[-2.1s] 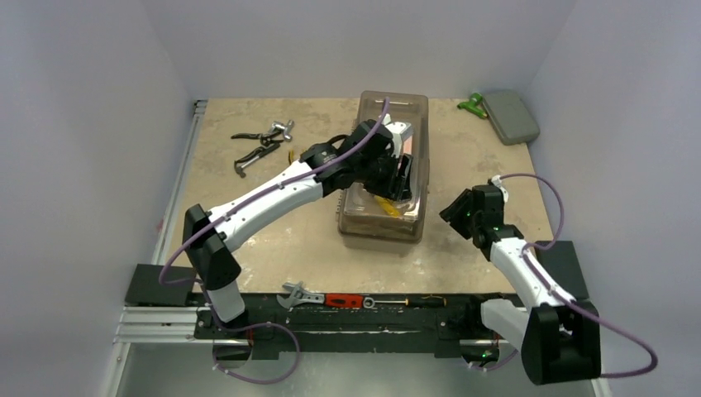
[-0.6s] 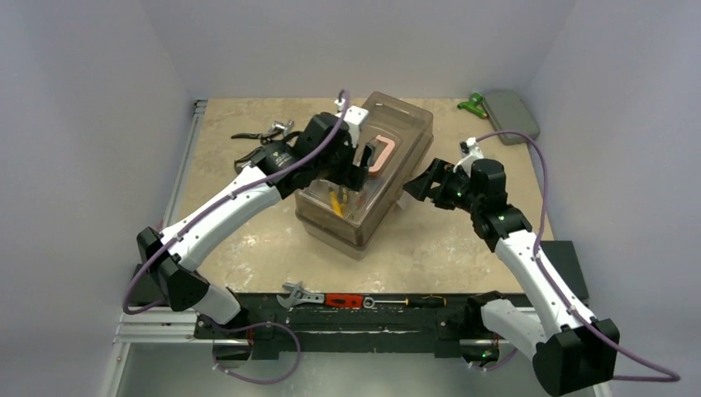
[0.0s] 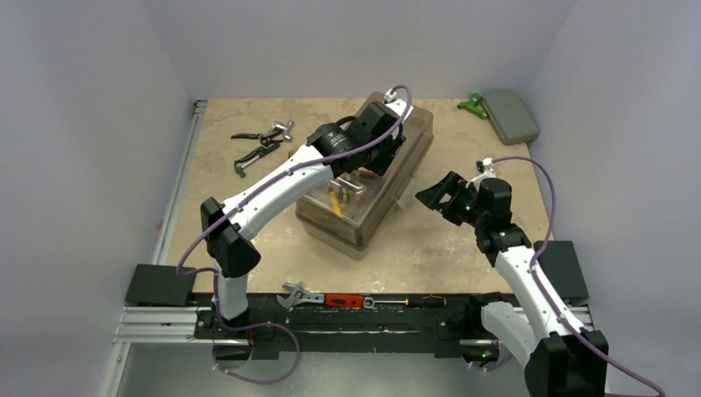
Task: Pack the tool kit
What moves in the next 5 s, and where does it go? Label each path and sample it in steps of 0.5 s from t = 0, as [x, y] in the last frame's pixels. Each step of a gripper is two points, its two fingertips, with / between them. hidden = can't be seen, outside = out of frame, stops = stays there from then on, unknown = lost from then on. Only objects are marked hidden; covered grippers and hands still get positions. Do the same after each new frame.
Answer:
robot's left gripper: [364, 149]/[381, 160] [364, 151]/[382, 165] [359, 154]/[376, 170] [349, 146]/[366, 161] [344, 140]/[363, 155] [371, 145]/[387, 150] [376, 162]/[391, 165] [383, 165]/[394, 164] [390, 157]/[395, 152] [385, 144]/[391, 140] [374, 146]/[392, 147]
robot's right gripper: [418, 194]/[433, 204] [418, 193]/[433, 203] [417, 193]/[433, 202] [419, 161]/[438, 170] [403, 153]/[424, 160] [406, 152]/[428, 161] [409, 155]/[432, 164] [410, 158]/[429, 167] [404, 162]/[405, 162] [390, 161]/[390, 161] [385, 157]/[385, 157]

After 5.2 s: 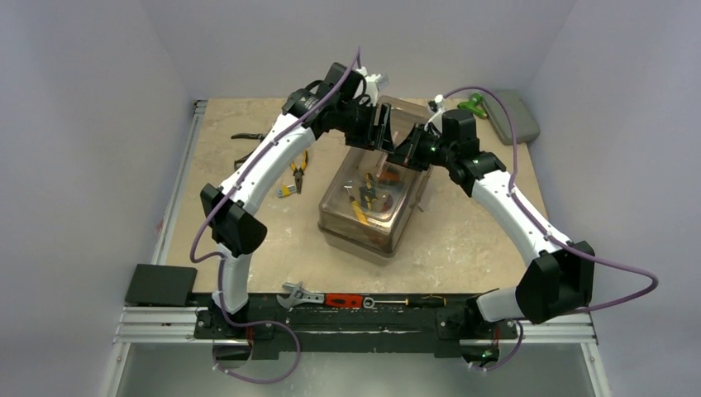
robot's left gripper: [377, 148]/[393, 150] [381, 154]/[381, 154] [370, 143]/[371, 143] [369, 143]/[370, 143] [383, 157]/[384, 157] [371, 156]/[394, 161] [324, 148]/[353, 148] [333, 174]/[357, 169] [333, 177]/[354, 171] [345, 176]/[366, 172] [350, 164]/[370, 162]
robot's right gripper: [386, 157]/[386, 157] [424, 159]/[427, 161] [438, 202]/[443, 204] [432, 195]/[440, 200] [446, 193]/[457, 201] [436, 210]/[439, 214] [418, 199]/[419, 202] [416, 196]/[416, 197] [414, 194]/[414, 194] [418, 193]/[418, 193] [420, 188]/[422, 189]

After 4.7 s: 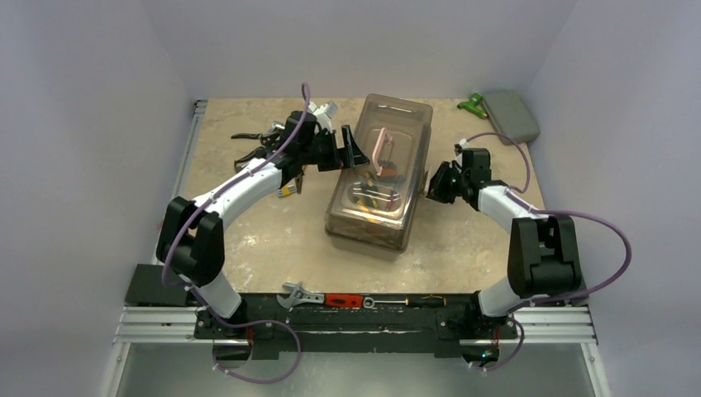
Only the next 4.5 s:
translucent brown toolbox with pink handle: [380, 172] [380, 172] [380, 172] [371, 167] [368, 161] stops
robot's left gripper: [349, 168]/[369, 165] [350, 163]/[370, 162] [350, 163]/[370, 162] [346, 157]/[367, 157] [343, 148]/[364, 144] [333, 158]/[354, 152] [266, 181]/[295, 173] [238, 193]/[270, 190] [225, 191]/[255, 188] [222, 188]/[253, 183]
robot's right gripper: [417, 191]/[418, 192] [427, 189]/[428, 189] [430, 194]/[431, 194] [411, 187]/[411, 187] [400, 186]/[400, 186] [418, 157]/[418, 157] [443, 162]/[466, 166] [451, 192]/[479, 197] [450, 179]/[477, 183] [448, 177]/[478, 181]

